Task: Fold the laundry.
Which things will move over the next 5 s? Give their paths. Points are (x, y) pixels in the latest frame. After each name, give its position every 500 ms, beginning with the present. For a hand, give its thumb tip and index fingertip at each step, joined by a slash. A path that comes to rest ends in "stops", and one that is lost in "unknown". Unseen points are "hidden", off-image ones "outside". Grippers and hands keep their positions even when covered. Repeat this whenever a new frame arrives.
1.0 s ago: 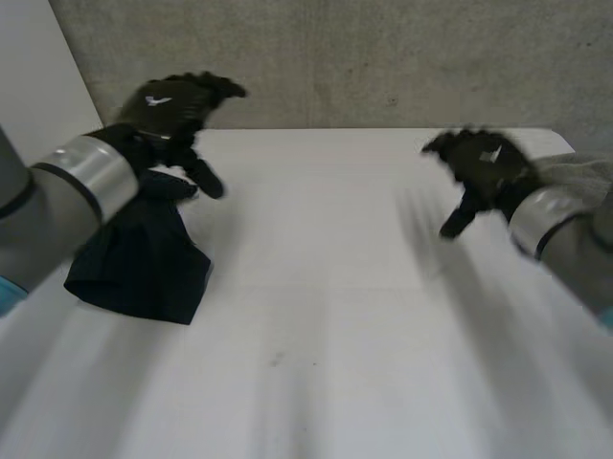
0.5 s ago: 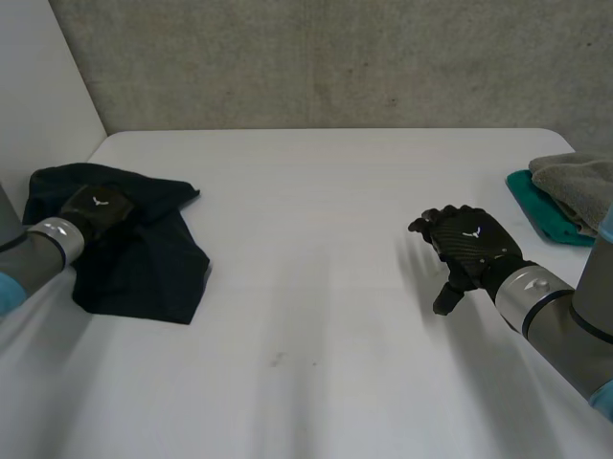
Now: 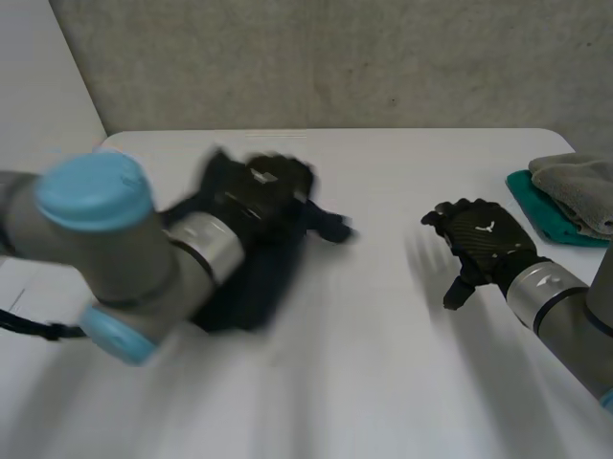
dark navy garment: (251, 243) (320, 294) (319, 293) (315, 285) (303, 252) (299, 239) (301, 239) (302, 239) (324, 261) (346, 284) (354, 293)
left robot hand: (299, 222)/(312, 191) (294, 240)/(321, 184) (225, 238)/(246, 189) (245, 225)/(257, 198) (320, 251)/(346, 215) (315, 265)/(342, 217) (255, 269)/(275, 209) (195, 273)/(208, 202) (214, 285)/(230, 219) (233, 296)/(253, 237) (236, 297)/(254, 235)
right robot hand: (448, 305)/(421, 221) (461, 272)/(436, 191) (405, 255)/(373, 195) (376, 228)/(361, 201) (400, 209)/(381, 152) (396, 221)/(377, 162) (373, 256)/(357, 211) (350, 290)/(337, 260) (351, 291)/(336, 263) (352, 292)/(334, 266) (354, 285)/(334, 258)

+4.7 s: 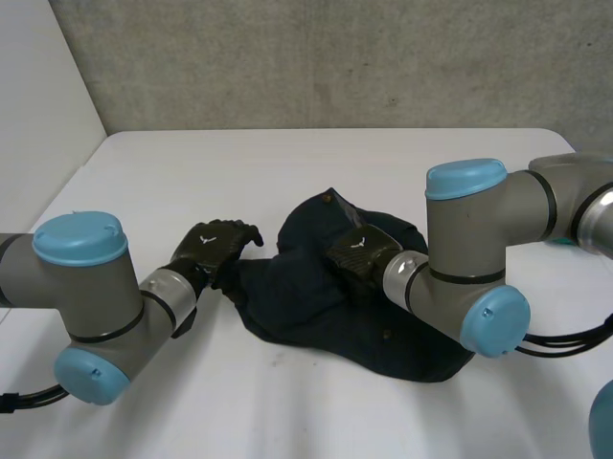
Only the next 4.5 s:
dark navy garment: (354, 293) (354, 293) (355, 293) (355, 291) (356, 289) (354, 289) (349, 277) (354, 270) (358, 273) (355, 278)
left robot hand: (240, 300)/(262, 244) (232, 295)/(248, 229) (226, 292)/(238, 218) (226, 297)/(239, 222) (226, 303)/(240, 226) (221, 305)/(235, 226) (219, 303)/(233, 224) (234, 294)/(247, 246) (247, 272)/(260, 244) (252, 242)/(266, 215)
right robot hand: (352, 293)/(333, 268) (355, 280)/(335, 252) (357, 267)/(336, 234) (363, 251)/(335, 211) (368, 236)/(334, 187) (351, 271)/(332, 239) (349, 247)/(333, 223) (372, 226)/(356, 200) (394, 234)/(377, 206) (408, 242)/(389, 215)

